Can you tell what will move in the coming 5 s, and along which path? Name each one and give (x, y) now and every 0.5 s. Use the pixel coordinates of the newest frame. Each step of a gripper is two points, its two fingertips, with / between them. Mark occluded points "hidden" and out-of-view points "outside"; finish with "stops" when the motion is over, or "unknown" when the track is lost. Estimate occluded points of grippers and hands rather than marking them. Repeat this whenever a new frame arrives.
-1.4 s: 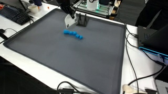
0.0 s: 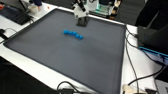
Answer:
white scraper with markers: (81, 11) (81, 14) (81, 16) (81, 17) (81, 19) stops
gripper: (84, 11)/(84, 11) (84, 13)/(84, 13) (84, 16)/(84, 16) (84, 17)/(84, 17) (84, 19)/(84, 19) (83, 20)/(83, 20) (83, 20)/(83, 21) (83, 20)/(83, 21) (83, 19)/(83, 21) (81, 15)/(79, 19) (78, 11)/(77, 15)

